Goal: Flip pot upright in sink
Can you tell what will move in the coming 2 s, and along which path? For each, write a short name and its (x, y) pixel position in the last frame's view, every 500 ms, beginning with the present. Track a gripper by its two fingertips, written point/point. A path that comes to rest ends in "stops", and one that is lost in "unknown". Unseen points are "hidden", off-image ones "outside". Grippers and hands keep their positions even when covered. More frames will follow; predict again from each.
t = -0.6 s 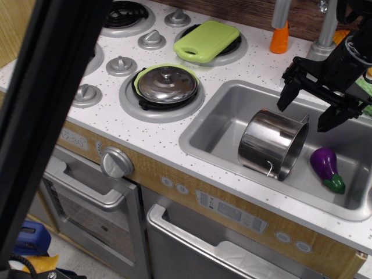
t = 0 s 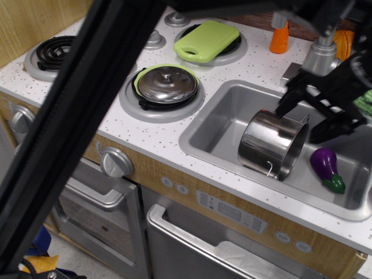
stainless steel pot: (273, 145) (273, 145) (271, 145) (282, 149) (305, 158)
black robot gripper: (278, 116)/(312, 141) (277, 120)/(304, 149) (259, 124)/(283, 151) (261, 130)/(281, 143) (271, 145)/(286, 145)

